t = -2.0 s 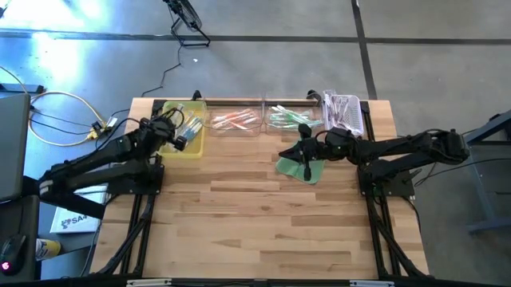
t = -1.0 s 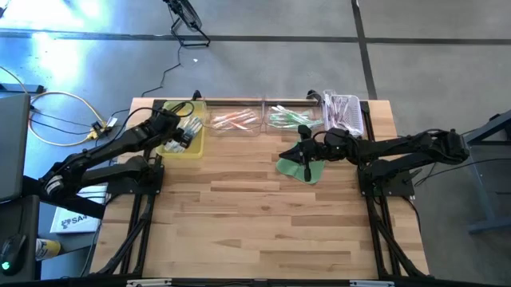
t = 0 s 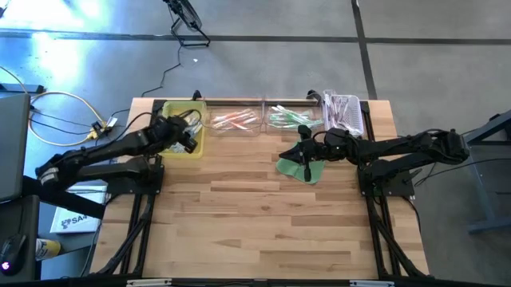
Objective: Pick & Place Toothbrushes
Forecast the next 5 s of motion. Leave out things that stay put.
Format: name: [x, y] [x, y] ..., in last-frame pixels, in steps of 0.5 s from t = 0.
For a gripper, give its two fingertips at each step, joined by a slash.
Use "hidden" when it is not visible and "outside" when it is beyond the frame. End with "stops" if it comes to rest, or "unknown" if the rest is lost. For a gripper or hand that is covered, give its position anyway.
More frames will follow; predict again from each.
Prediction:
robot's left gripper: [184, 126]/[189, 130] [209, 133]/[212, 140] [222, 171]/[220, 179] [219, 184]/[216, 191] stops
robot's right gripper: [279, 155]/[279, 155] [279, 152]/[279, 152] [279, 153]/[279, 153] [280, 168]/[280, 168] [288, 173]/[288, 173] [309, 157]/[309, 157] [326, 152]/[326, 152] [341, 146]/[341, 146] [349, 140]/[349, 140] [336, 145]/[336, 145] [323, 157]/[323, 157]

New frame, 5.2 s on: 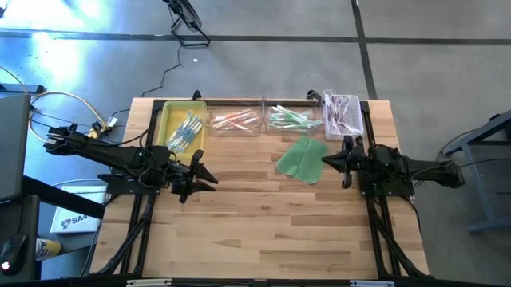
robot's left gripper: [218, 184]/[216, 191] [219, 182]/[216, 189] [197, 172]/[195, 180] [181, 165]/[180, 174] [188, 170]/[187, 178] [197, 177]/[196, 184] stops

